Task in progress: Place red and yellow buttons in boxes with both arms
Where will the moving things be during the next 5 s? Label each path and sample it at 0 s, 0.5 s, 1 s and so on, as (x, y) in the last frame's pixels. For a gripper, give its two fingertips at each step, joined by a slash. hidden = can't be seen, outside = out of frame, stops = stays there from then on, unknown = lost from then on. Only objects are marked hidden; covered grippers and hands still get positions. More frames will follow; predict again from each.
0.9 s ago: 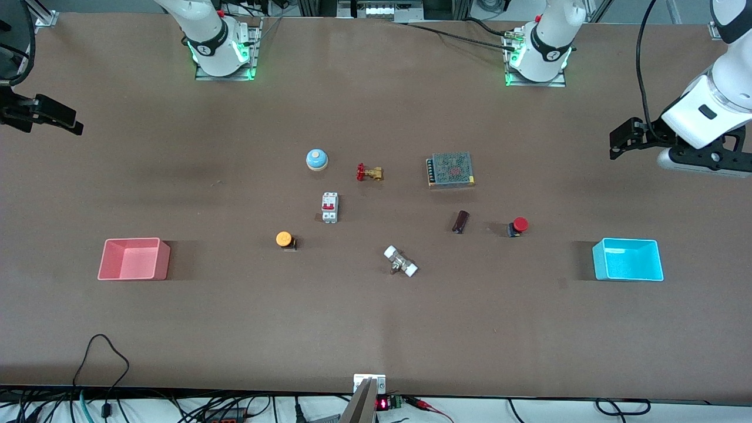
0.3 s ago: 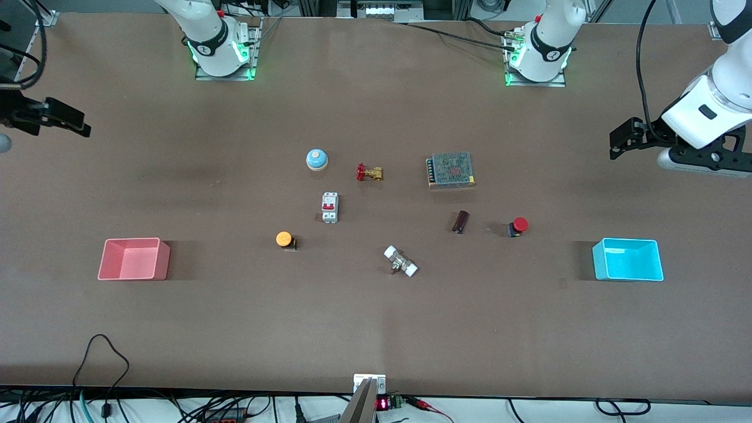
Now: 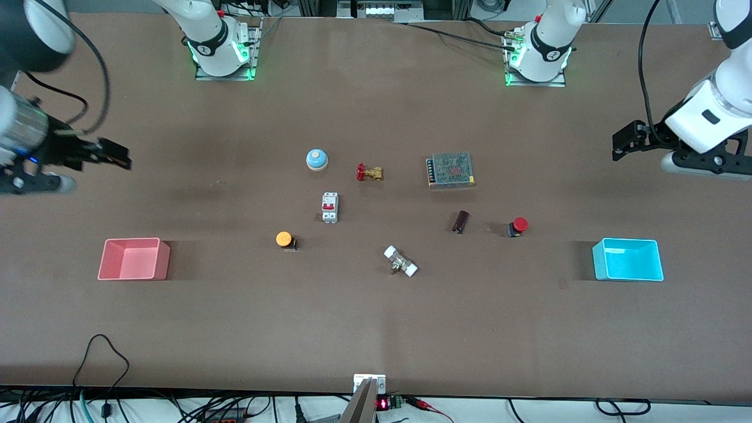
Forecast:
yellow push button: (286, 241) (286, 241) (286, 241) (286, 241) (286, 241) (286, 241) (286, 241) (271, 248) hidden (120, 248) (122, 252)
red push button: (517, 227) (517, 227) (517, 227) (517, 227) (517, 227) (517, 227) (517, 227) (521, 230) (572, 237) (619, 244) (642, 252)
robot's left gripper: (614, 157)/(661, 162) (585, 179)/(627, 184) (527, 225)/(563, 230) (514, 229)/(547, 232) (506, 227)/(537, 230) (501, 230)/(532, 232) (503, 232)/(523, 233) (508, 237)/(520, 237) (559, 245)/(573, 247) (621, 251)/(636, 255) (626, 256)/(639, 258)
robot's right gripper: (82, 166)/(127, 165) (166, 208)/(205, 205) (228, 231)/(264, 228) (264, 237)/(298, 235) (267, 243)/(299, 243) (269, 241)/(300, 243) (276, 241)/(295, 243) (270, 252)/(285, 254) (175, 254)/(191, 257) (120, 243)/(136, 245) (125, 253)/(141, 254)

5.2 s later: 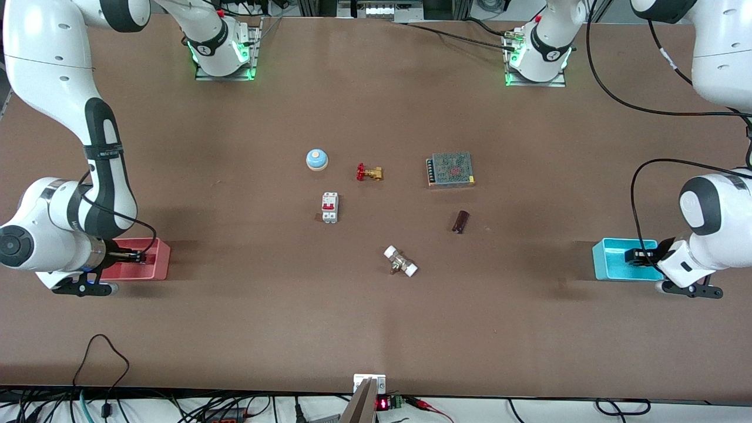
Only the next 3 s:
red push button: (643, 256) (632, 258) stops
robot's left gripper: (630, 262)/(643, 263) (620, 262)/(632, 262) (616, 264)/(630, 264) (613, 264)/(644, 265) (627, 239)/(662, 241) (609, 207)/(649, 210) (600, 172)/(645, 179)
robot's right gripper: (125, 256)/(140, 257) (128, 262)/(142, 263) (122, 263)/(148, 265) (105, 254)/(140, 257) (71, 236)/(110, 238) (46, 178)/(89, 178) (31, 138)/(80, 138)

